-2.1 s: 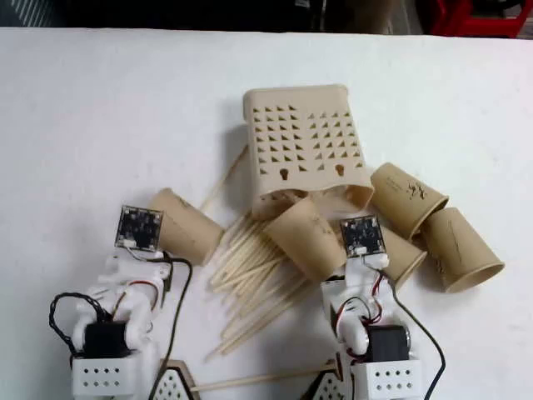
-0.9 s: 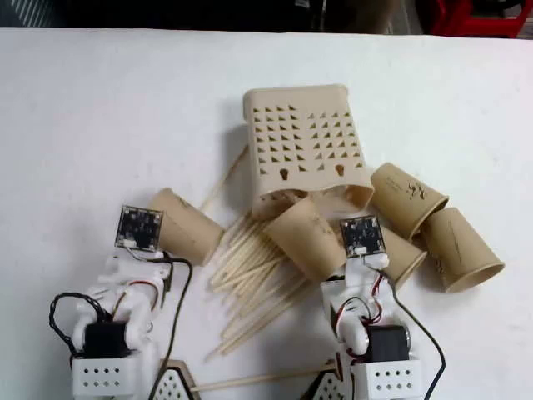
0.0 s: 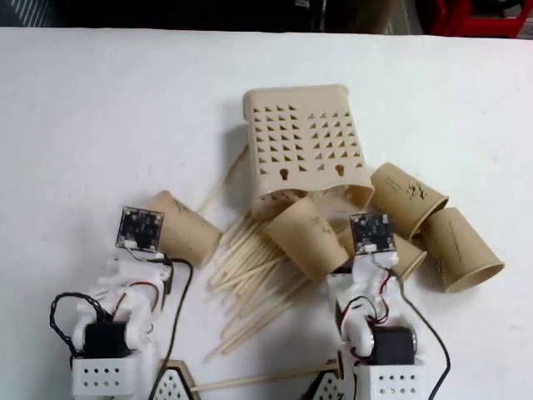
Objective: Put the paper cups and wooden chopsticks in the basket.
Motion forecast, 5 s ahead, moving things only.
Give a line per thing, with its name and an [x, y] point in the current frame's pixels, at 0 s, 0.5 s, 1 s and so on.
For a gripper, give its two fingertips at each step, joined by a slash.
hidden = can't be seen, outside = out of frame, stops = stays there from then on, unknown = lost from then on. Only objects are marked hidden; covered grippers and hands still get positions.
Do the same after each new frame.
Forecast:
beige plastic basket: [305, 150] [305, 150] [305, 150] [305, 150] [290, 140] [290, 134] [302, 126] [316, 116] [330, 106] [331, 102] [329, 98]
brown paper cup: [308, 238] [306, 268] [297, 310] [290, 348] stops
brown paper cup: [182, 229] [189, 218] [185, 223] [162, 262] [144, 307] [140, 316] stops
left gripper: [148, 237]/[157, 238] [138, 210]/[152, 212] [138, 221]/[182, 227] [139, 222]/[194, 232] stops
right gripper: [361, 242]/[370, 240] [362, 213]/[375, 212] [360, 177]/[401, 162] [341, 183]/[376, 153] [329, 175]/[351, 160] [324, 153]/[340, 142] [340, 132]/[353, 124] [359, 113]/[373, 107] [378, 94]/[392, 90] [379, 85]/[397, 82] [376, 79]/[398, 76]

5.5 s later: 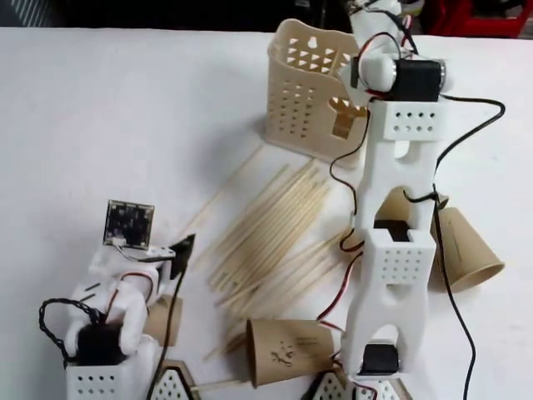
brown paper cup: [461, 249] [461, 249] [461, 249] [461, 249] [465, 244] [470, 238] [481, 241] hidden hidden hidden [384, 50]
right gripper: [372, 73]/[400, 70] [391, 83]/[425, 80] [425, 164]/[458, 163] [456, 236]/[486, 240] [466, 252]/[488, 256] [470, 255]/[483, 257] [498, 248]/[507, 251] [519, 222]/[529, 224] [494, 183]/[506, 183] [450, 131]/[460, 129] [405, 78]/[415, 74]

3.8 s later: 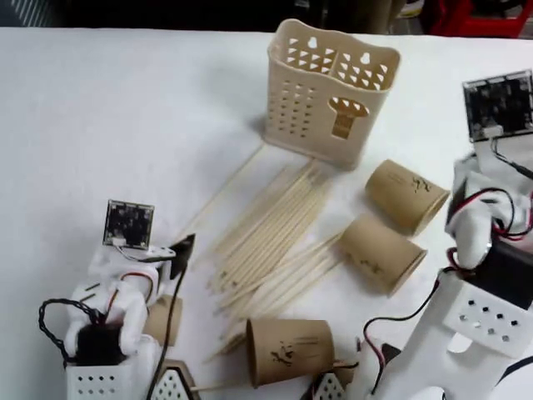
brown paper cup: hidden hidden hidden [382, 52] [370, 62] [361, 75] stops
brown paper cup: [406, 196] [406, 196] [406, 196] [406, 196] [406, 196] [406, 196] [406, 196] [406, 196] [410, 196] [415, 196] [420, 196]
right gripper: [512, 204]/[524, 205] [468, 152]/[478, 151] [423, 99]/[433, 96] [385, 59]/[397, 53] [377, 65]/[402, 55] [399, 77]/[430, 68] [415, 140]/[450, 136] [420, 195]/[451, 192] [422, 214]/[448, 211] [424, 213]/[444, 210] [426, 211]/[440, 209]

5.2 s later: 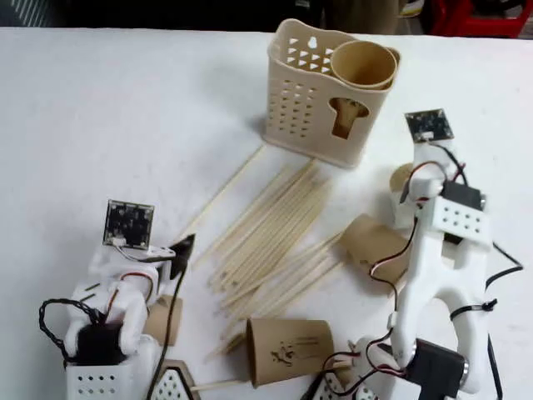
brown paper cup: [422, 196] [457, 161] [491, 126] [451, 63] [409, 40] [390, 42] [386, 45] [381, 48] [375, 49] [364, 66] [361, 71]
right gripper: [427, 211]/[438, 208] [459, 174]/[469, 170] [491, 137]/[501, 132] [450, 73]/[460, 68] [407, 49]/[417, 43] [389, 52]/[404, 45] [386, 59]/[407, 50] [383, 66]/[411, 55] [415, 107]/[449, 95] [419, 202]/[453, 195] [403, 261]/[433, 252]

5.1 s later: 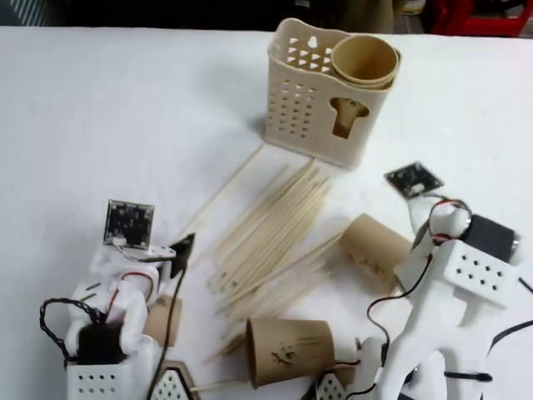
brown paper cup: [382, 253] [387, 242] [392, 231] [435, 195] [458, 133] [432, 75] [401, 48] [380, 34] [377, 44] [364, 62] [364, 62]
right gripper: [399, 271]/[429, 261] [399, 257]/[420, 249] [400, 244]/[412, 238] [428, 198]/[438, 192] [427, 139]/[436, 135] [393, 88]/[402, 85] [371, 61]/[380, 56] [361, 45]/[370, 39] [360, 49]/[371, 42] [346, 80]/[376, 61] [305, 173]/[332, 149]

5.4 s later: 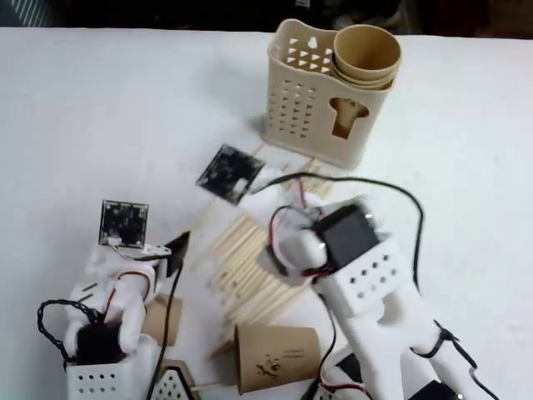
brown paper cup: [276, 357] [274, 357] [274, 357] [274, 357] [274, 357] [278, 351] [283, 346] [288, 285] [293, 223] [342, 122] [366, 80]
left gripper: [136, 222]/[190, 231] [136, 222]/[190, 231] [112, 212]/[175, 234] [137, 232]/[183, 280] [211, 276]/[220, 335] [241, 293]/[241, 346] [268, 308]/[260, 354] [258, 263]/[255, 290] [248, 217]/[251, 226] [291, 118]/[294, 126] [322, 74]/[326, 82]
right gripper: [261, 233]/[282, 205] [222, 280]/[236, 251] [303, 195]/[335, 176] [355, 188]/[389, 184] [390, 195]/[421, 198] [404, 195]/[435, 202] [417, 195]/[448, 204] [425, 197]/[455, 208] [433, 198]/[462, 211] stops

